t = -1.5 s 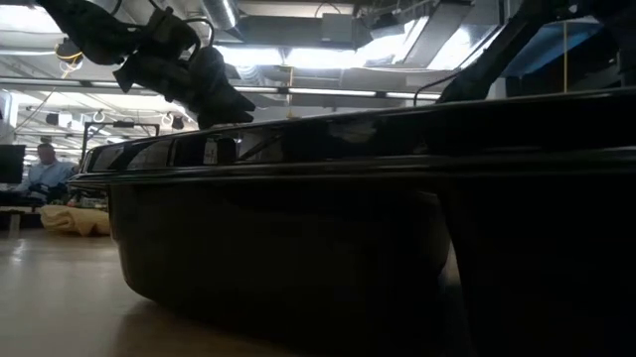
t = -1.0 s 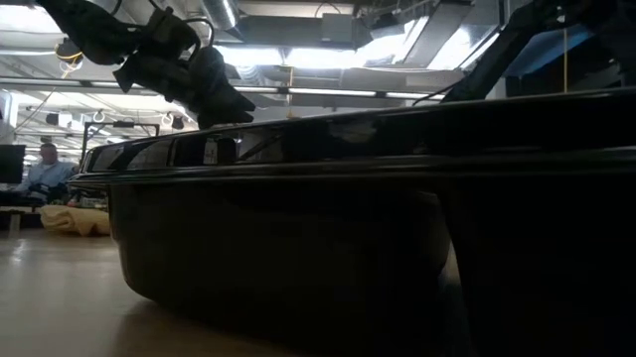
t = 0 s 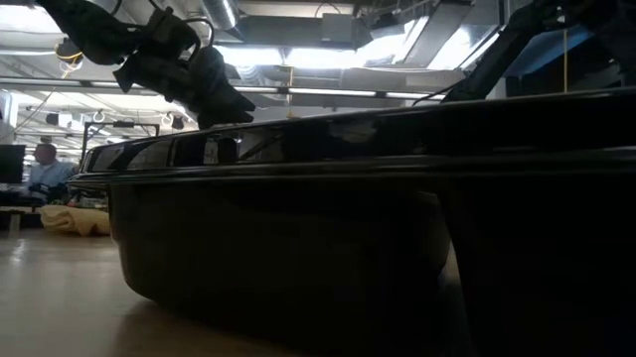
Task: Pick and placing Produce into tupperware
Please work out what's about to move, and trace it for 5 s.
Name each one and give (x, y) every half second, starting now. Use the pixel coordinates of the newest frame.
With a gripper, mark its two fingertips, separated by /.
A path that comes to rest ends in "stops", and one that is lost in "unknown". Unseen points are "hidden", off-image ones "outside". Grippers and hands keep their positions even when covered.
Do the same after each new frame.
red produce piece: hidden hidden hidden (389, 18) (391, 69) hidden hidden hidden hidden hidden hidden
left gripper: (255, 107)/(253, 119) (257, 105)/(255, 118) (258, 103)/(257, 116) (261, 97)/(261, 111) (272, 77)/(273, 93) (277, 63)/(280, 81) (276, 58)/(280, 78) (275, 57)/(279, 77) (268, 33)/(272, 55) (253, 4)/(255, 26) (225, 16)/(224, 32)
right gripper: outside outside outside (388, 12)/(375, 32) (382, 63)/(380, 80) (366, 109)/(374, 122) (356, 130)/(366, 141) (357, 132)/(369, 146) outside outside (419, 10)/(420, 29)

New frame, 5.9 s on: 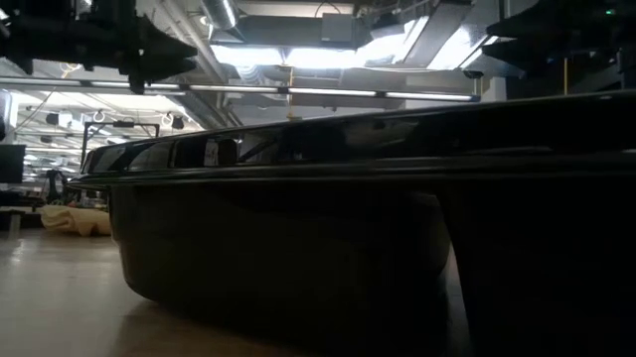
left gripper: (197, 50)/(196, 65) (181, 68)/(178, 82) (177, 82)/(172, 94) (180, 95)/(175, 107) (181, 100)/(177, 112) stops
right gripper: (486, 30)/(481, 49) (517, 19)/(510, 41) (514, 29)/(509, 51) (505, 44)/(500, 64) (494, 58)/(490, 77) (490, 67)/(485, 86) (490, 76)/(485, 93) (490, 82)/(485, 99) (490, 82)/(485, 99) (492, 82)/(485, 99) (503, 81)/(487, 97)

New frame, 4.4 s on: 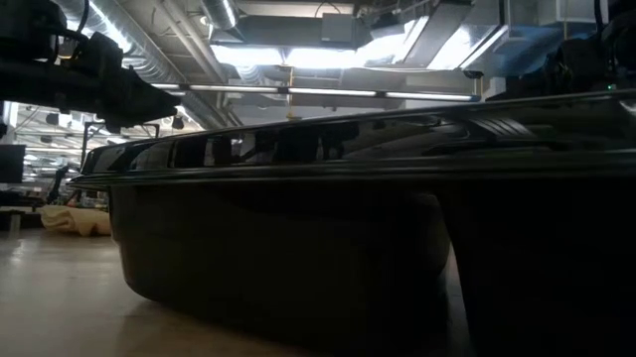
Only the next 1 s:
right gripper: (490, 82)/(485, 99) (501, 81)/(486, 98) (505, 80)/(487, 97)

